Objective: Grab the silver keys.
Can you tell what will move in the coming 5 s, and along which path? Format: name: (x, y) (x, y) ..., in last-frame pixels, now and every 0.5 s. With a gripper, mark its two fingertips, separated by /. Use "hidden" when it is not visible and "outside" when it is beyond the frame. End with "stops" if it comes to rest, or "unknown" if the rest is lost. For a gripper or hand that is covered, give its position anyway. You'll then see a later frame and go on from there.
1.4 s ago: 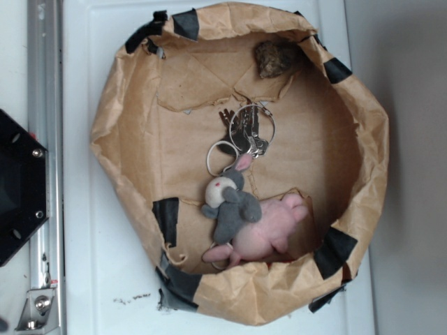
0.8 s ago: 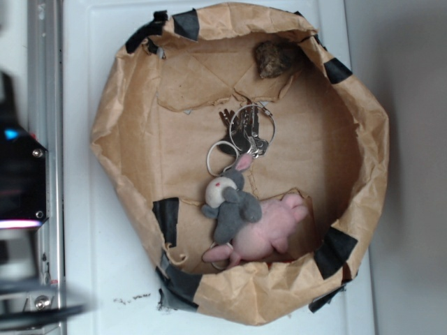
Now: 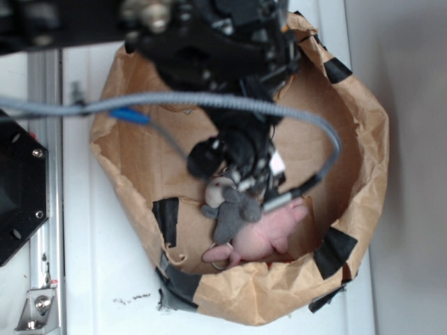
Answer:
black robot gripper: (256, 180)/(239, 126) (258, 165)/(239, 114) (258, 162)/(239, 112) (266, 161)/(244, 112) (269, 156)/(245, 108) (269, 150)/(245, 104) (265, 146)/(241, 102) (255, 149)/(236, 106) (258, 164)/(239, 116) (263, 171)/(242, 121) (267, 170)/(247, 123)

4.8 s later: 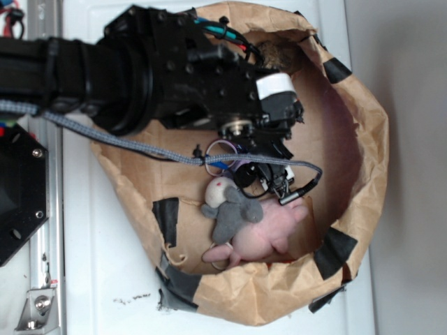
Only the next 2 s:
black robot gripper: (265, 172)/(244, 121) (266, 162)/(251, 128) (261, 150)/(255, 136) (261, 146)/(257, 138) (277, 135)/(273, 127)

